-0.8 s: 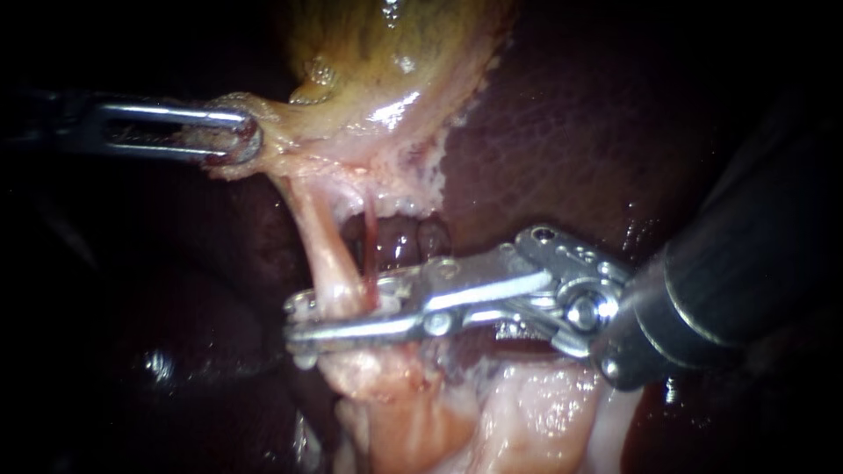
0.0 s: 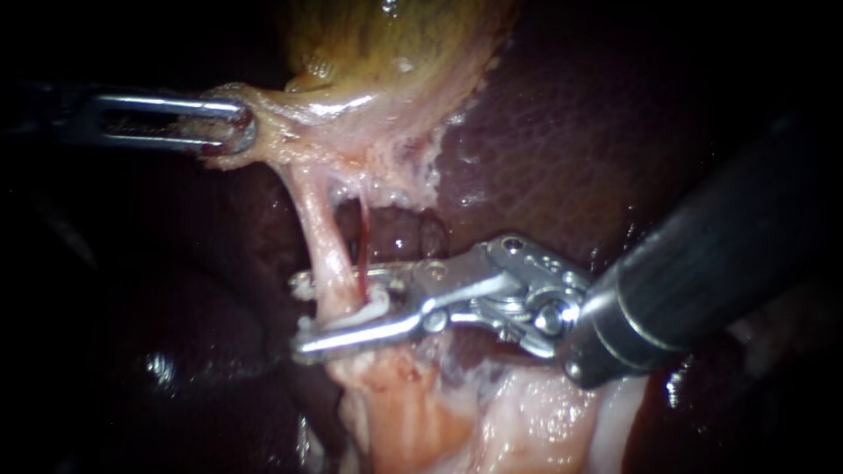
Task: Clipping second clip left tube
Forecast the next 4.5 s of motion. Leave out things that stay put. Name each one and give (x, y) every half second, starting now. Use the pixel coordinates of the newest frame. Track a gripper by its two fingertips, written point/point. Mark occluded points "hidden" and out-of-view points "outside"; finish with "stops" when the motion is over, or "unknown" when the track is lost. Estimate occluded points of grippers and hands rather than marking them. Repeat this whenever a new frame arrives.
white surgical clip: (345, 303) (373, 283) (458, 267) (432, 270) (406, 272) (368, 283) (339, 319) (336, 338) (331, 345) (325, 349)
right gripper: (295, 353)/(292, 282) (320, 330)/(329, 257) (407, 311)/(412, 240) (379, 313)/(386, 243) (351, 316)/(361, 246) (315, 330)/(323, 258) (287, 369)/(290, 293) (283, 390)/(279, 311) (278, 378)/(276, 327) (273, 359)/(273, 344)

